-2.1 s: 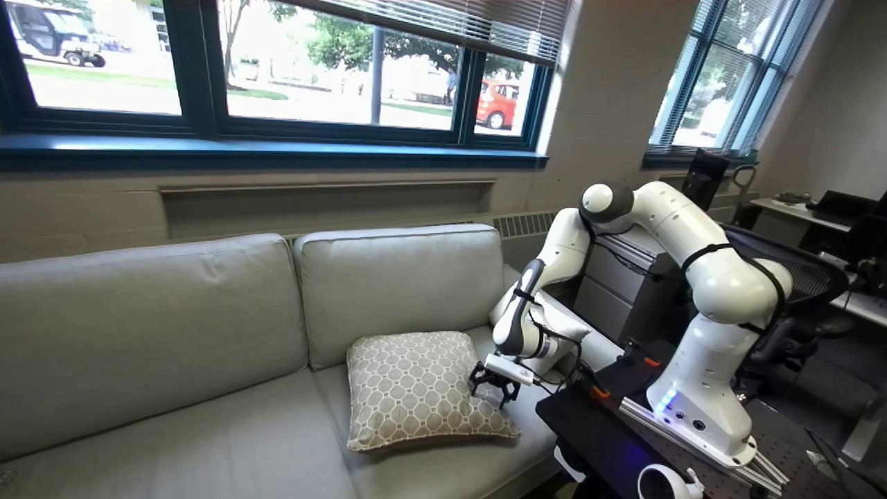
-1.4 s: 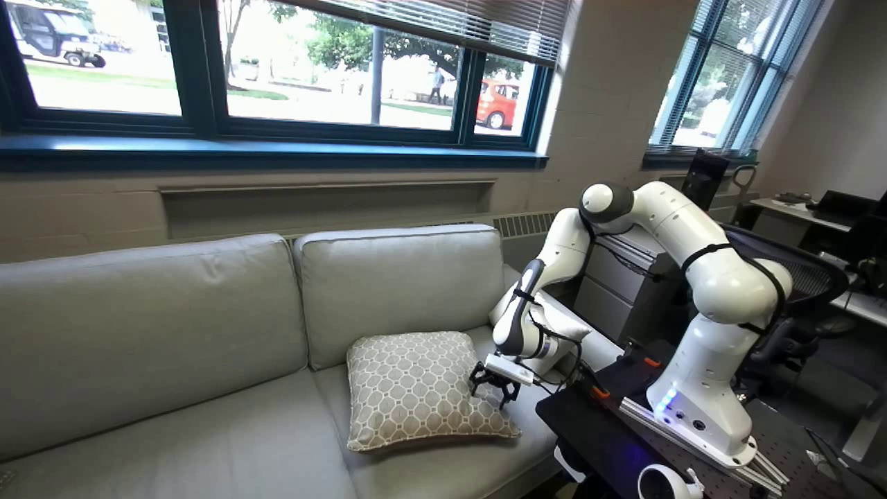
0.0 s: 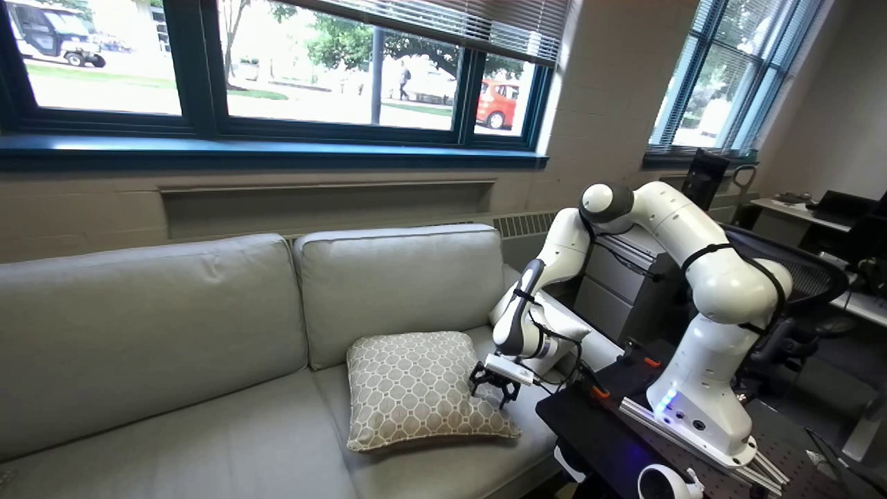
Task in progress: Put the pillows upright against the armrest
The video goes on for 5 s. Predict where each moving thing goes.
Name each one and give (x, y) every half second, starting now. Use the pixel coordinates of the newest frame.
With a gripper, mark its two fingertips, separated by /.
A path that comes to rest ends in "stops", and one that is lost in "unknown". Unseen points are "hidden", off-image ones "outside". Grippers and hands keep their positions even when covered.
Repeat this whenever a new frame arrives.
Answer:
gripper: (500, 406)/(474, 395) (500, 406)/(474, 395) (500, 406)/(474, 395) (500, 406)/(474, 395) (481, 417)/(455, 406) (458, 436)/(432, 427) (442, 436)/(432, 432) (431, 429)/(428, 427) (432, 399)/(429, 397) (467, 354)/(464, 351) (469, 343)/(469, 342)

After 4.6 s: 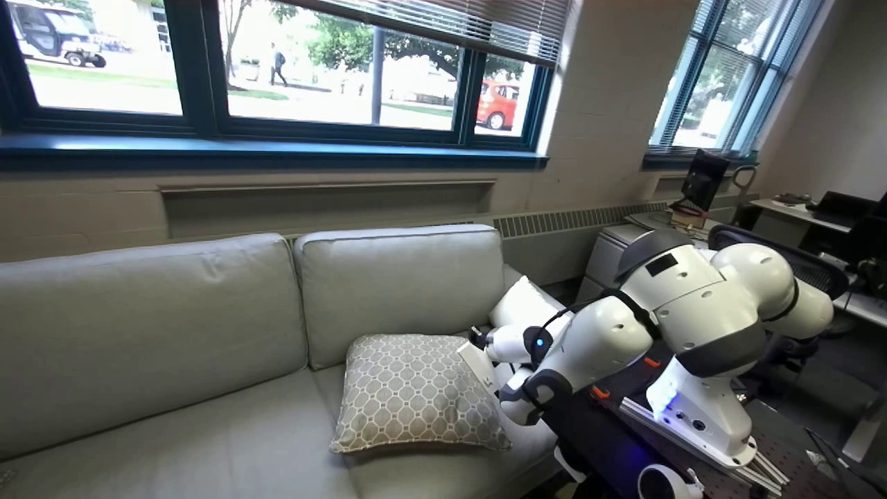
gripper: (471, 347)/(469, 344) (464, 346)/(463, 346) (439, 355)/(438, 354) (430, 348)/(428, 348) (447, 362)/(443, 361) (456, 366)/(445, 365) (484, 355)/(461, 347) (489, 353)/(468, 339) (484, 343)/(467, 326) (477, 348)/(462, 330) (457, 358)/(441, 340)

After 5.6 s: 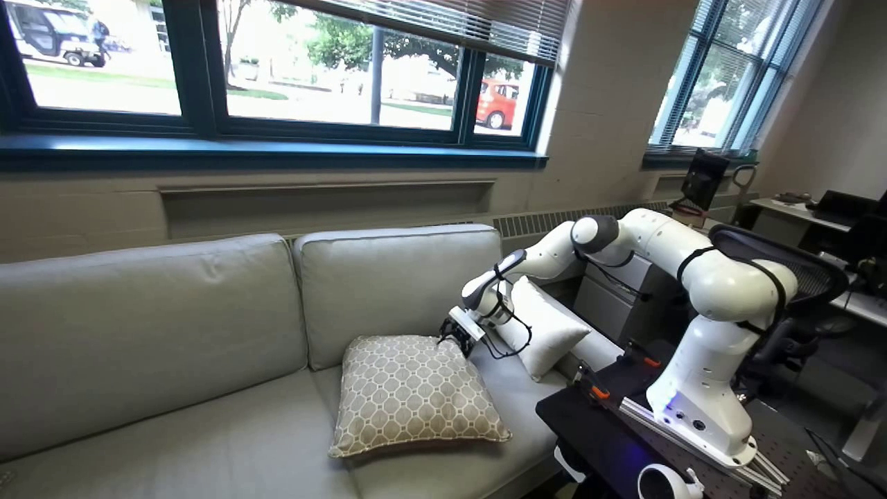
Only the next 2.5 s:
gripper: (449, 357)/(438, 345) (433, 347)/(432, 345) (409, 337)/(407, 334) (409, 353)/(397, 342) stops

